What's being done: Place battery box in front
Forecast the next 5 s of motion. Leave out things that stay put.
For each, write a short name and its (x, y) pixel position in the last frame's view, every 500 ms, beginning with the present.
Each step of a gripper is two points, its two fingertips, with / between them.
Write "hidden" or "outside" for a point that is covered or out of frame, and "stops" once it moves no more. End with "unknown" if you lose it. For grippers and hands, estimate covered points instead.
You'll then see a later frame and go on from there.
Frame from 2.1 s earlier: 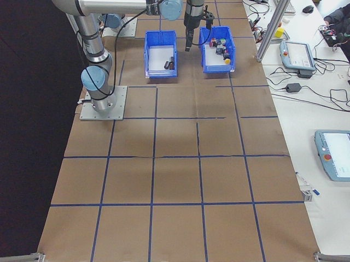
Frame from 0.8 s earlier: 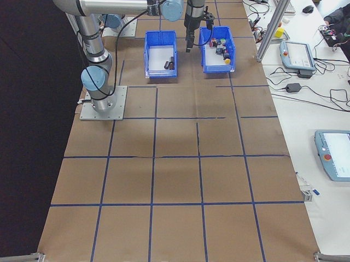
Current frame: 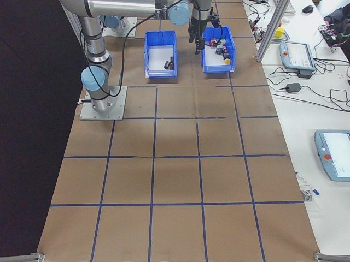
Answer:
blue bin with dark batteries: (161, 54) (161, 54) (161, 54) (161, 54) (161, 54) (161, 54) (161, 54) (161, 54) (160, 54) (172, 49) (185, 44)
blue bin with colored push buttons: (217, 50) (217, 50) (217, 50) (217, 50) (217, 50) (217, 50) (217, 50) (219, 49) (225, 45) (226, 57) (227, 71)
left gripper: outside outside outside (138, 25)/(153, 27) (138, 36)/(153, 36) (139, 41)/(154, 42) (142, 45)/(154, 46) (144, 48)/(152, 48) (146, 47)/(150, 47) (157, 39)/(160, 39) (170, 31)/(173, 31)
right gripper: (192, 44)/(197, 54) (195, 39)/(205, 46) (199, 34)/(212, 38) (200, 31)/(217, 32) (197, 34)/(213, 34) (195, 41)/(211, 41) (198, 42)/(209, 42) (202, 41)/(208, 42) (208, 37)/(211, 37) (209, 47)/(212, 47) (209, 59)/(212, 59)

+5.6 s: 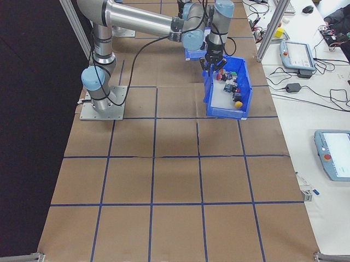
blue bin with dark batteries: (201, 37) (216, 44) (225, 50) (222, 52) stops
blue bin with colored push buttons: (227, 88) (216, 93) (207, 97) (205, 96) (203, 95) (194, 85) (183, 72) (174, 63) (173, 61) (172, 60) (172, 59)
left gripper: (185, 21)/(188, 21) (200, 33)/(203, 33) (209, 41)/(213, 41) (205, 40)/(215, 40) (197, 22)/(212, 23) outside outside outside outside outside outside
right gripper: (209, 74)/(212, 74) (197, 79)/(200, 79) (188, 82)/(191, 82) (186, 82)/(188, 82) (184, 81)/(187, 81) (176, 71)/(178, 71) (165, 60)/(168, 60) (158, 51)/(161, 51) (157, 50)/(160, 50) stops

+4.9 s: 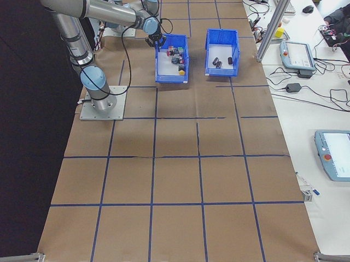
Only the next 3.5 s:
right gripper: (155, 49)/(159, 49) (150, 50)/(164, 48) (159, 48)/(173, 50) (169, 47)/(181, 51) (178, 46)/(189, 53) (181, 45)/(188, 52) (183, 44)/(187, 51) (185, 44)/(186, 51)

